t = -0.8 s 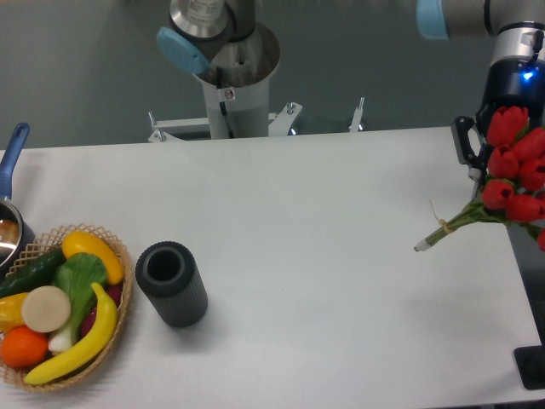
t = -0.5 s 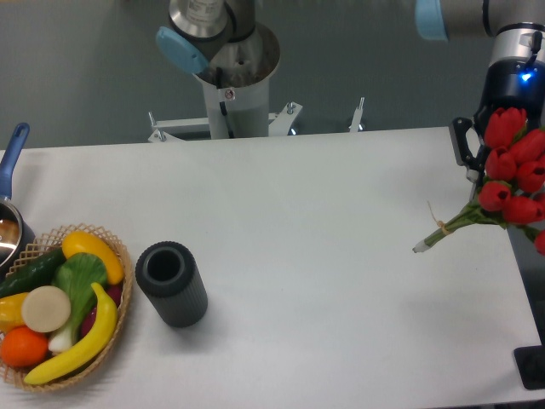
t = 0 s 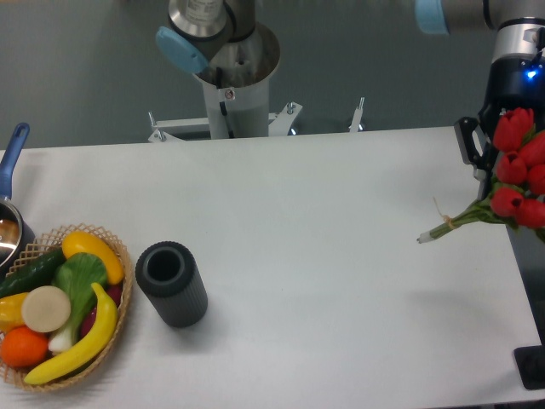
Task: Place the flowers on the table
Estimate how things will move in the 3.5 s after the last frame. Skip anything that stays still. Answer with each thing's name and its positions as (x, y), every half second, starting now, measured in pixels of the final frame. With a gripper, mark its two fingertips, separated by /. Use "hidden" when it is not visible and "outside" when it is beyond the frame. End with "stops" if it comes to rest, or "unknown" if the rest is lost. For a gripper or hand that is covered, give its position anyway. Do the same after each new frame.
red tulip bouquet: (513, 184) (469, 223) (421, 262) (379, 289) (357, 304) (339, 317) (315, 306) (313, 305)
gripper: (511, 203)/(482, 198) (484, 218)/(456, 217) (426, 247)/(401, 245) (396, 266)/(374, 264) (375, 295)/(356, 290) (370, 305)/(343, 296) (371, 302)/(327, 287) (409, 273)/(357, 260)

